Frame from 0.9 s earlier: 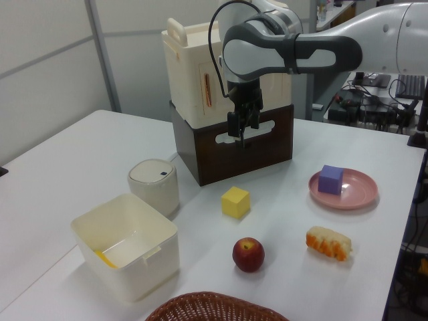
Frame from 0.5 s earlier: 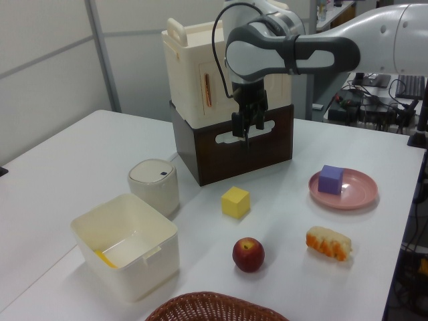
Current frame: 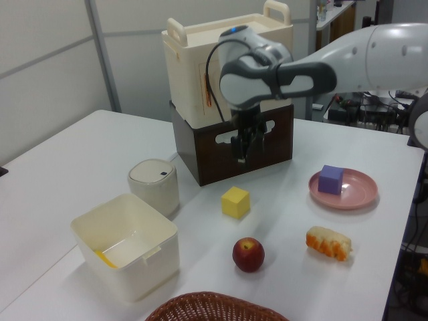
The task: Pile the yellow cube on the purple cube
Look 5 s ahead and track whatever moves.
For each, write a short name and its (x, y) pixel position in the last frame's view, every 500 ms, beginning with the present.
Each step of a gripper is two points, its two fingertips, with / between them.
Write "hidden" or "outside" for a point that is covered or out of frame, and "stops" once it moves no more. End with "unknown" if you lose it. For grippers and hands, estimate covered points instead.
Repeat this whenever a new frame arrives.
yellow cube: (235, 203) (235, 203) (235, 203) (232, 201) (266, 161) (295, 144) (322, 137) (332, 147) (327, 159) (325, 162) (324, 162)
gripper: (260, 151)/(246, 167) (255, 180)/(241, 197) (245, 194)/(229, 211) (239, 195)/(229, 206) (273, 157)/(262, 166) (307, 137)/(296, 146) (331, 130)/(321, 137) (344, 144)/(336, 151) (335, 154)/(327, 162) (332, 154)/(321, 166) (323, 136)/(311, 149)

